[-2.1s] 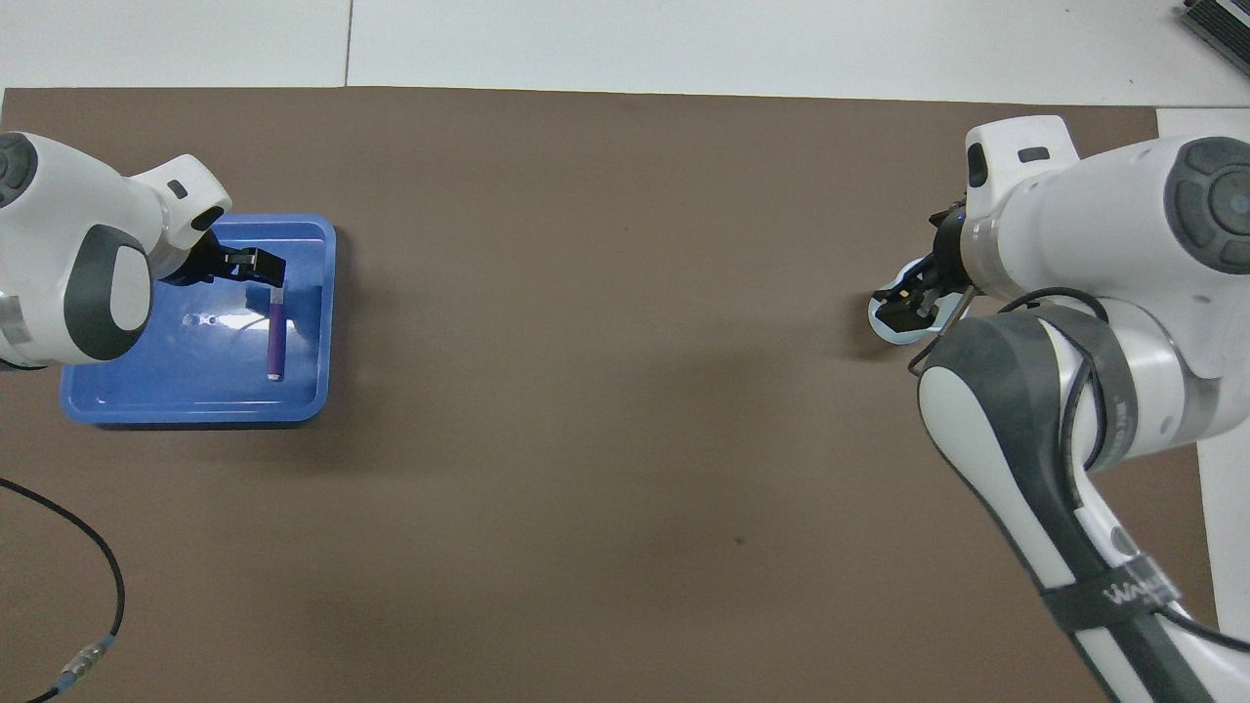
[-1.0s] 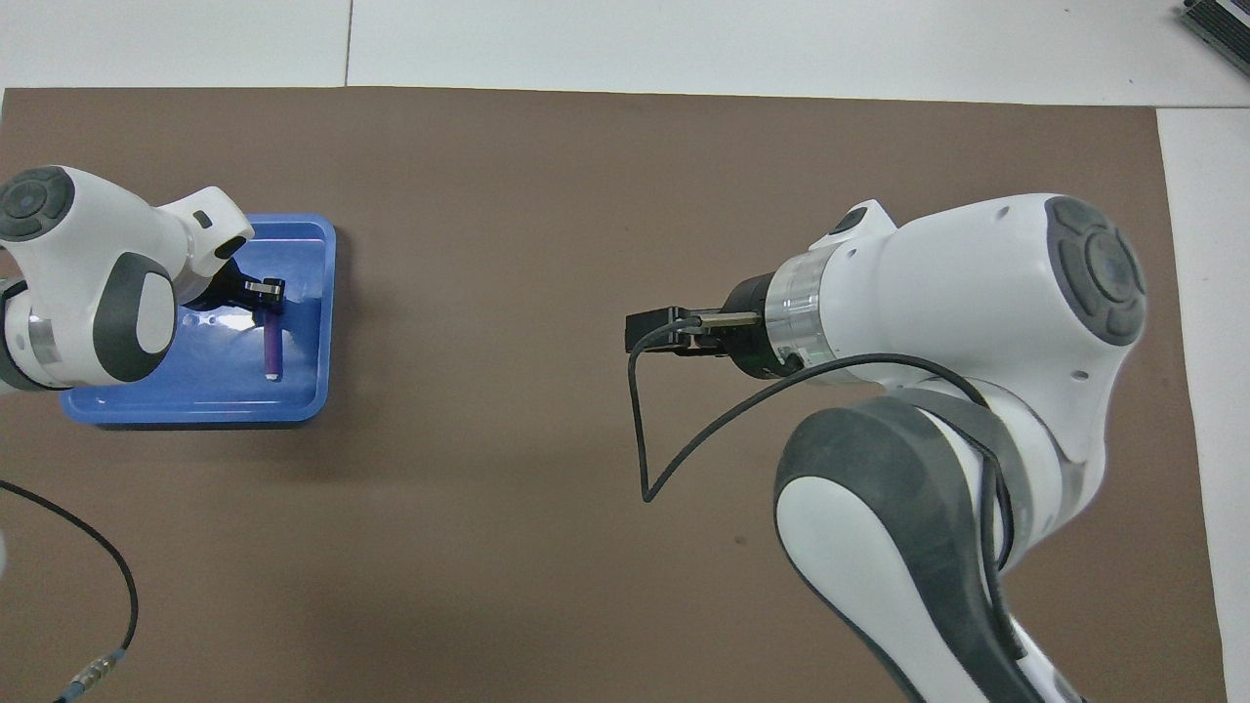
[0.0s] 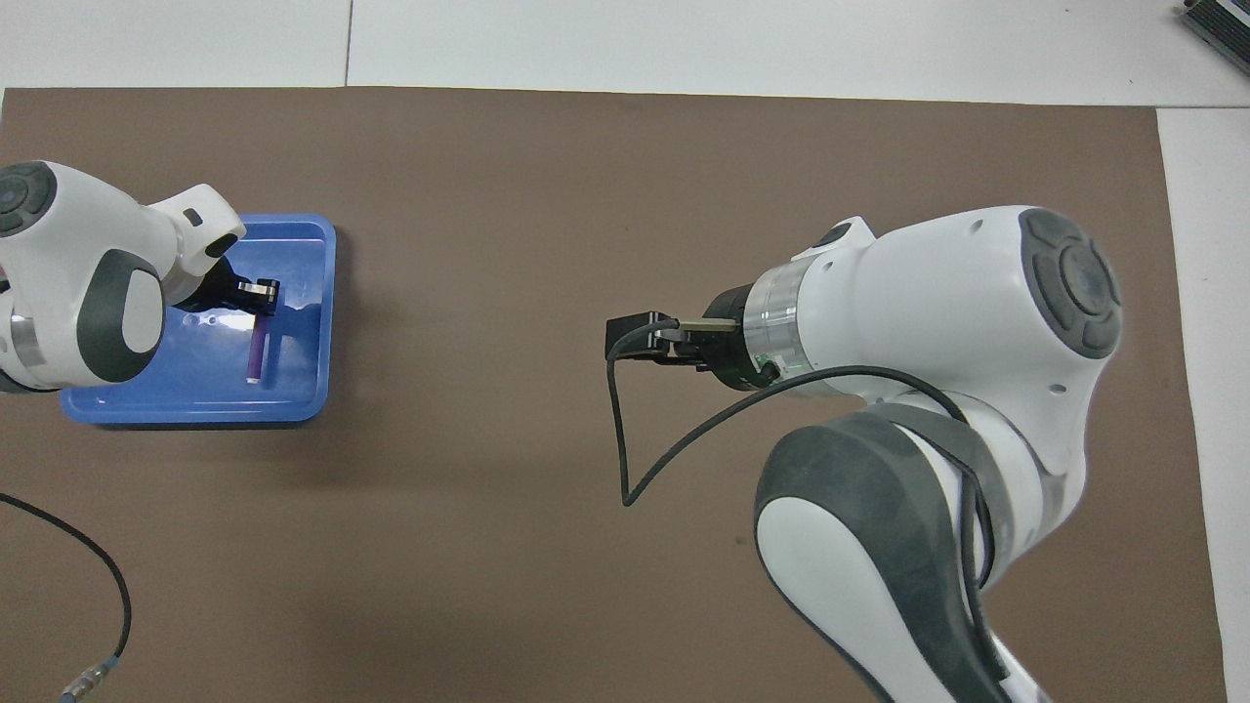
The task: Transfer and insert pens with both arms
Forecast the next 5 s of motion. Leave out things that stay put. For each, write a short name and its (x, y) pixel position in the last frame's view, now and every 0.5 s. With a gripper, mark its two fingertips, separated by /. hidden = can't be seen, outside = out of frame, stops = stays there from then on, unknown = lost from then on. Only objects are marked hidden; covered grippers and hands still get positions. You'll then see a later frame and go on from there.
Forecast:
purple pen: (258, 340) (244, 320) (286, 320) (412, 306) (494, 300) (543, 319) (561, 327) (565, 330) (561, 330) (557, 333) (650, 326)
robot's left gripper: (248, 295)/(235, 295) (239, 277)/(226, 278) (312, 287)/(301, 296) (396, 285)/(390, 298) (484, 283)/(480, 298) (531, 308)/(527, 323) (545, 316)/(542, 332) (547, 319)/(543, 335) (542, 316)/(538, 332) (544, 303)/(535, 346) (465, 282)/(434, 362)
robot's right gripper: (689, 363)/(605, 353) (671, 369)/(586, 353) (643, 378)/(558, 352) (627, 384)/(547, 353) (605, 370)/(530, 332) (610, 350)/(542, 311) (599, 335)/(544, 302) (584, 328)/(551, 309) (578, 324)/(565, 317) (577, 327)/(563, 320) (644, 320)/(629, 319)

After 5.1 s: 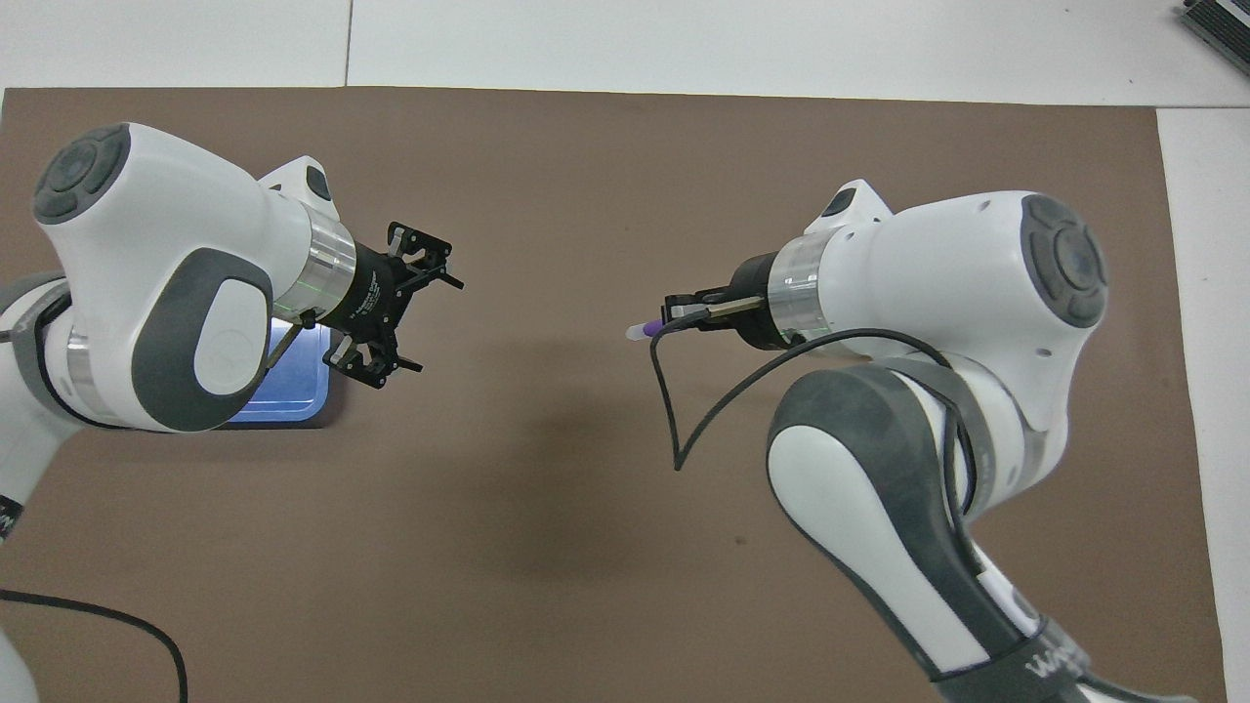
purple pen: (668, 324) (811, 302) (894, 281) (942, 277) (933, 280) stops
robot's left gripper: (454, 284)/(419, 360) (371, 297)/(302, 342) (267, 290)/(174, 295) (198, 327)/(81, 325) (119, 333)/(6, 317) (164, 333)/(55, 333) (158, 334)/(49, 336) stops
robot's right gripper: (675, 316)/(660, 317) (843, 278)/(831, 289) (934, 241)/(925, 256) (936, 266)/(928, 279) (947, 254)/(921, 300) (950, 259)/(889, 328) (953, 313)/(870, 362) (989, 310)/(900, 356) (1043, 323)/(951, 365) (1053, 320)/(958, 364) (1057, 312)/(962, 353)

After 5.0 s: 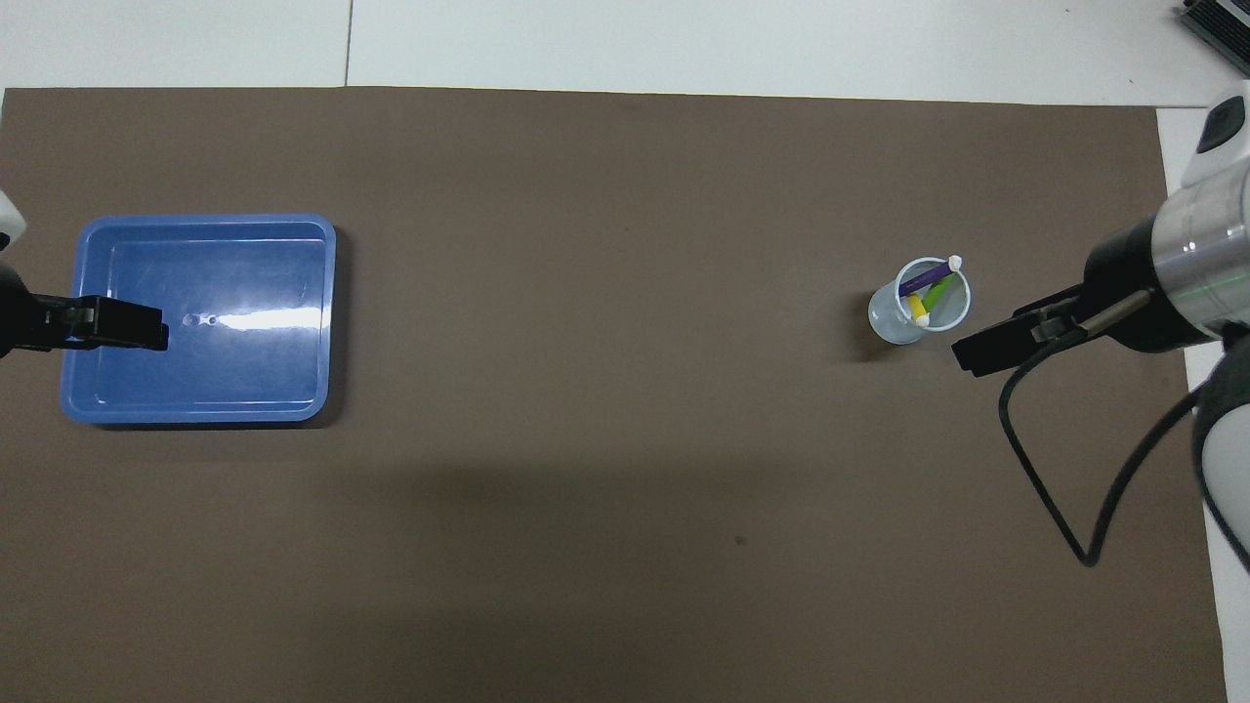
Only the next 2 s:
robot's right gripper: (1057, 312)/(962, 353) (1082, 307)/(981, 348) (1087, 309)/(984, 344) (1124, 309)/(1019, 337) (1139, 310)/(1033, 336)

